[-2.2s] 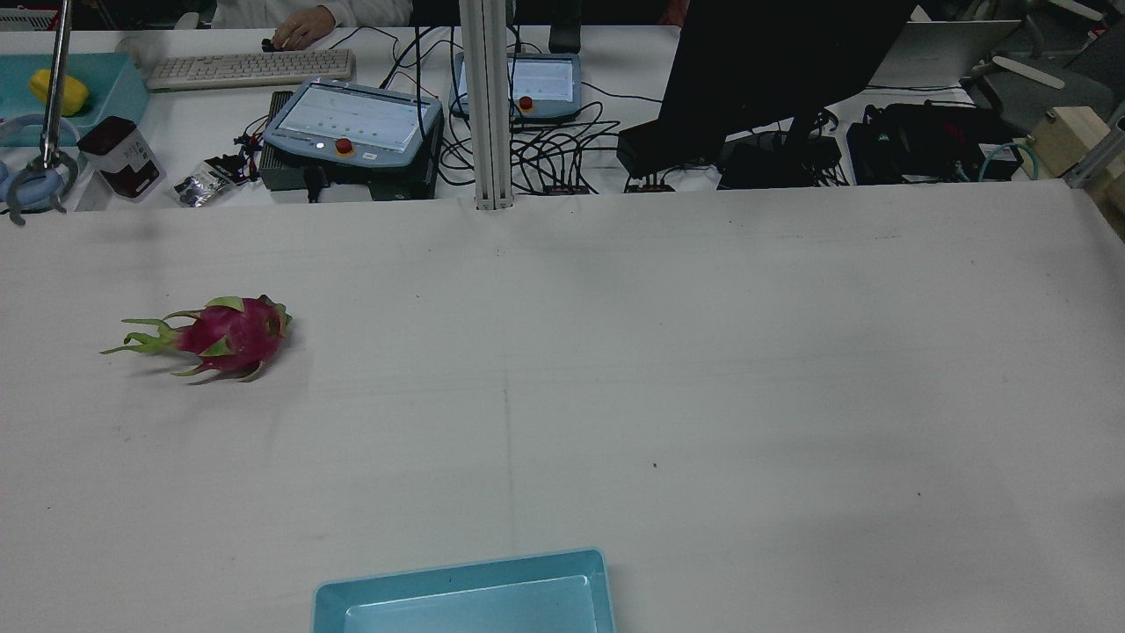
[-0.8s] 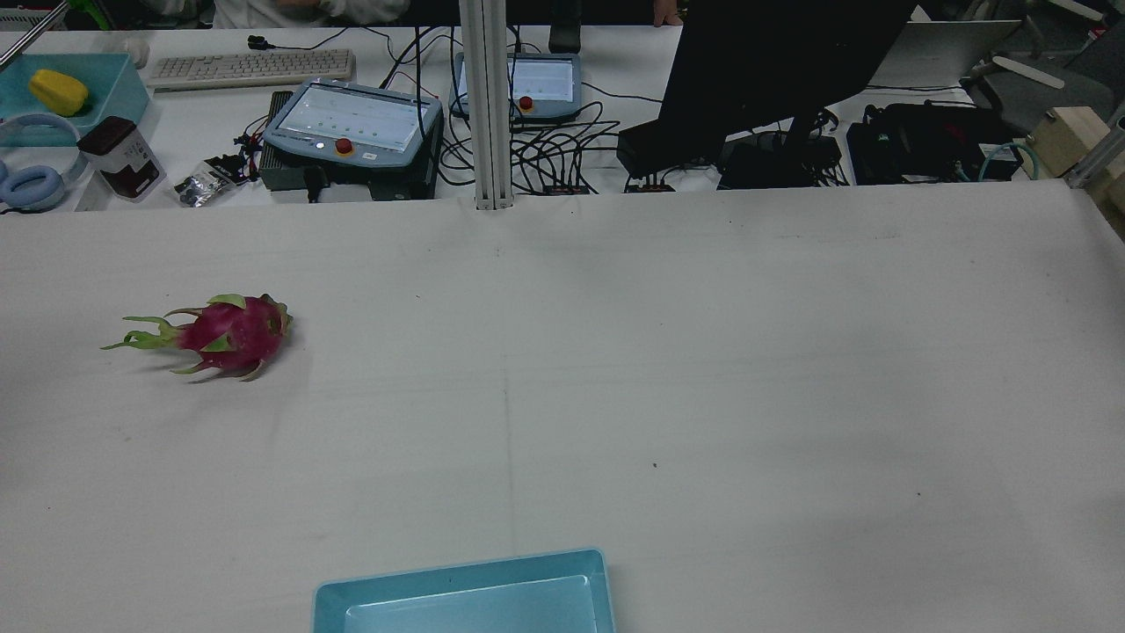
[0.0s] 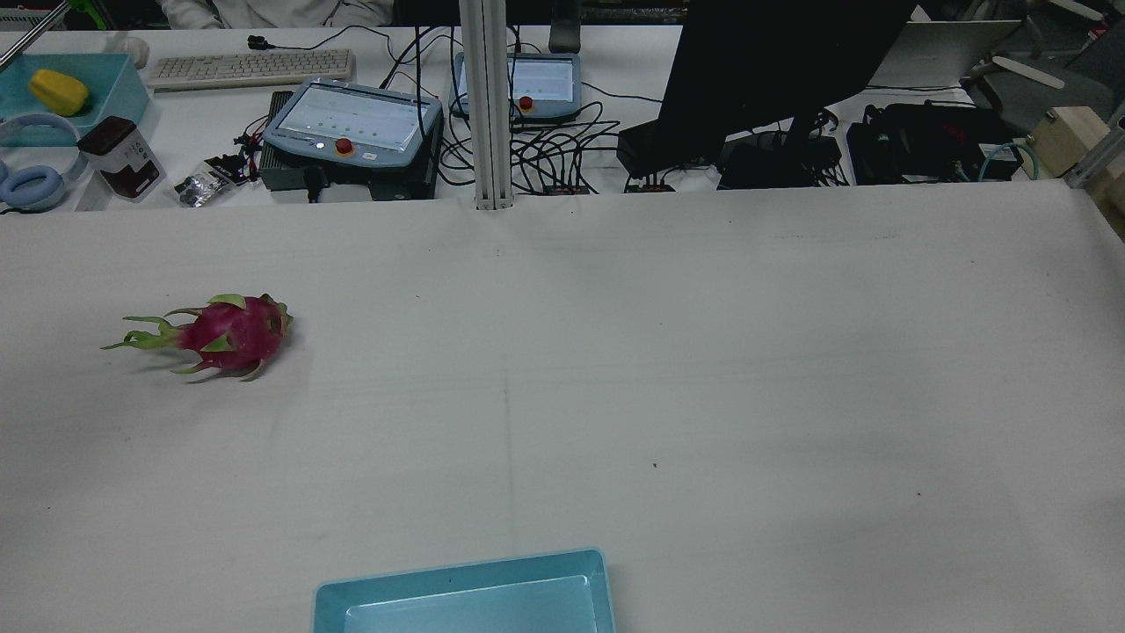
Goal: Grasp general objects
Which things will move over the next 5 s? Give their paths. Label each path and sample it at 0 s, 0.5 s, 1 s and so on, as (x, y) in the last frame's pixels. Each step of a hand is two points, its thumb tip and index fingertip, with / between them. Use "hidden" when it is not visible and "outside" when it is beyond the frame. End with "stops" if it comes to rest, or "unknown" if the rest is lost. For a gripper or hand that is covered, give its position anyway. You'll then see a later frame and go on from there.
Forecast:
white five-fingered robot hand: outside (2, 385)/(142, 206) (103, 397)/(231, 224) (229, 411)/(342, 247) (235, 414)/(331, 251) (201, 411)/(297, 250) (232, 399)/(305, 244) (249, 393)/(303, 239) (235, 397)/(272, 244) (229, 410)/(264, 255) (230, 414)/(269, 259)

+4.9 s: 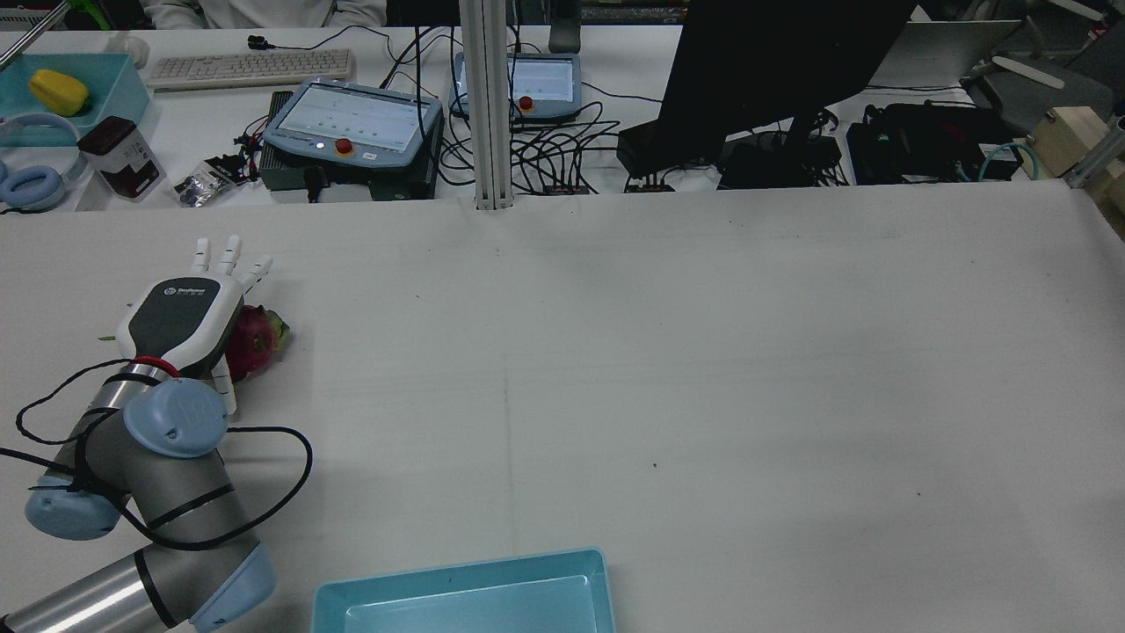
pink dragon fruit: (227, 341) (227, 341) (227, 341) (225, 339) (222, 335) (219, 332) (214, 325) (223, 311) (244, 300) (250, 299) (255, 298)
white five-fingered robot hand: (230, 413)/(269, 258) (228, 417)/(267, 262) (227, 418)/(259, 270) (226, 416)/(257, 280) (221, 413)/(254, 288) (216, 409)/(252, 295) (215, 404)/(248, 291) (228, 392)/(258, 273) (238, 390)/(289, 262) (229, 395)/(308, 264) (220, 400)/(327, 265)

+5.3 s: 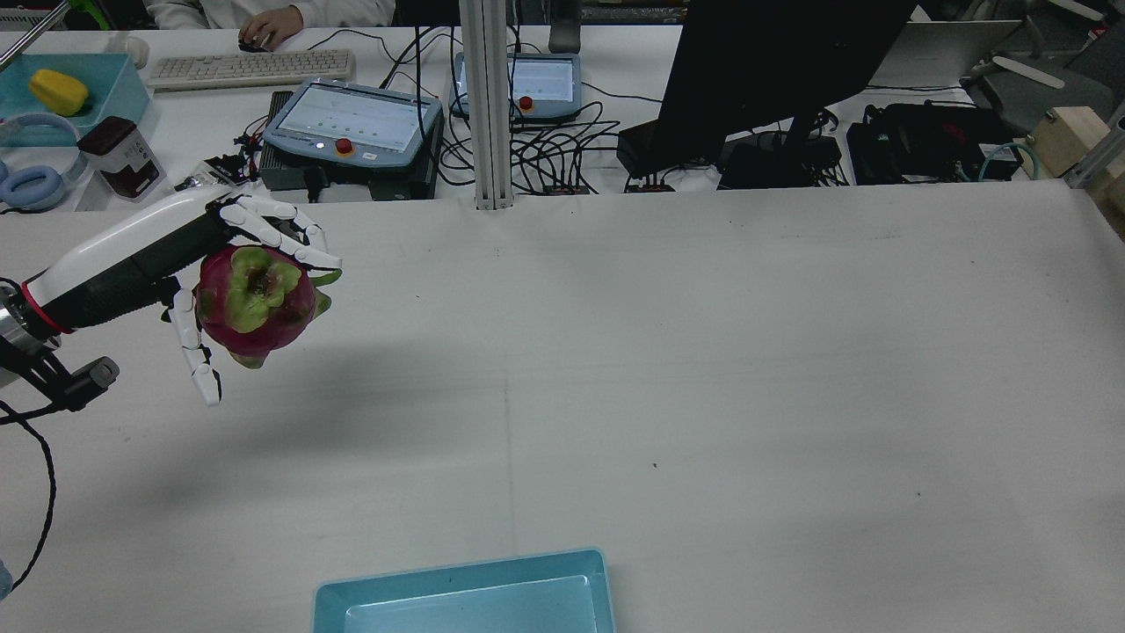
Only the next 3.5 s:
pink dragon fruit: (258, 297) (290, 388) (324, 481) (381, 579) (417, 624) hidden hidden hidden
white five-fingered robot hand: (214, 403)/(337, 265) (232, 491)/(373, 366) (253, 579)/(412, 470) (307, 628)/(465, 589) (348, 631)/(478, 631) (367, 631)/(500, 627) (378, 631)/(536, 619) (388, 631)/(571, 610)

